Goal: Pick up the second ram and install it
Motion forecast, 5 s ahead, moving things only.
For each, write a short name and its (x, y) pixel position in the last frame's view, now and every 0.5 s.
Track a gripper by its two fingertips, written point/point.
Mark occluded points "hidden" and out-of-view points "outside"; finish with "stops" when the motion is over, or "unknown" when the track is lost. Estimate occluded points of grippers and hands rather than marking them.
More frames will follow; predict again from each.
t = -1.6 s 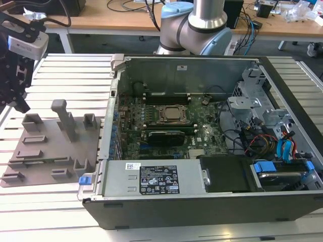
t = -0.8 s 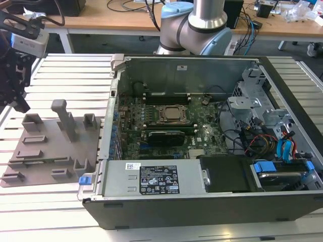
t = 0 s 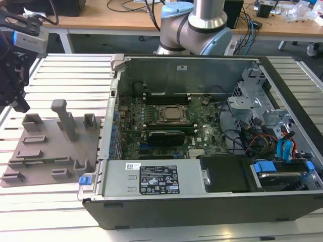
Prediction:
gripper: (27, 109)/(26, 109) (26, 109)/(26, 109) (26, 110)/(26, 110) (25, 110)/(25, 110) (28, 106)/(22, 115) (29, 110)/(23, 120) (31, 114)/(25, 124) (32, 116)/(27, 126) (33, 118)/(28, 128) (34, 119)/(29, 129) (35, 121)/(30, 131)

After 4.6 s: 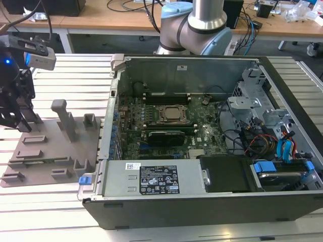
gripper: (35, 120)/(29, 129) (36, 121)/(30, 131) (36, 123)/(31, 132) (37, 124)/(32, 133) (39, 127)/(34, 136) (40, 130)/(35, 140) (37, 136)/(32, 146) (38, 138)/(33, 148) (39, 139)/(34, 149) (40, 141)/(35, 151) (42, 145)/(38, 154)

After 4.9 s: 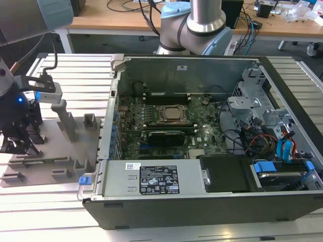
green RAM stick: (40, 161) (40, 161) (40, 161) (40, 161) (40, 161) (40, 161) (40, 161) (39, 160) (35, 156) (32, 153) (30, 150)
gripper: (41, 144)/(37, 153) (43, 149)/(39, 158) (42, 153)/(39, 163) (44, 156)/(41, 165) (43, 159)/(42, 162) (43, 160)/(42, 161) (43, 160)/(42, 161) (42, 160)/(42, 161) (38, 154)/(37, 155) (35, 150)/(35, 152) (34, 149)/(34, 150)

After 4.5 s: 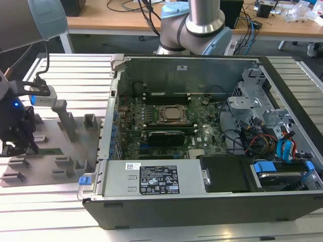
green RAM stick: (32, 153) (30, 150) (27, 147) (25, 144) (21, 140) (18, 135) (15, 131) (11, 126) (6, 120) (2, 116) (0, 110)
gripper: (35, 150)/(35, 152) (34, 149)/(34, 150) (31, 145)/(31, 146) (29, 142)/(29, 144) (26, 138)/(25, 139) (22, 133)/(22, 135) (20, 130)/(19, 131) (16, 125)/(15, 126) (11, 118)/(10, 120) (7, 113)/(6, 115) (3, 108)/(2, 109)

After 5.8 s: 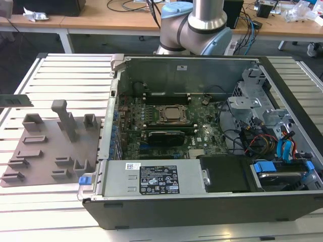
green RAM stick: (0, 101) (0, 99) (6, 98) (21, 98) (41, 97) (55, 97) (75, 97) (90, 96) (105, 94) (120, 88) (135, 83)
gripper: outside outside (3, 95)/(2, 96) (30, 95)/(29, 96) (48, 95)/(47, 96) (64, 95)/(63, 96) (80, 95)/(80, 96) (92, 95)/(92, 96) (110, 92)/(110, 93) (130, 90)/(130, 91) (141, 83)/(141, 84)

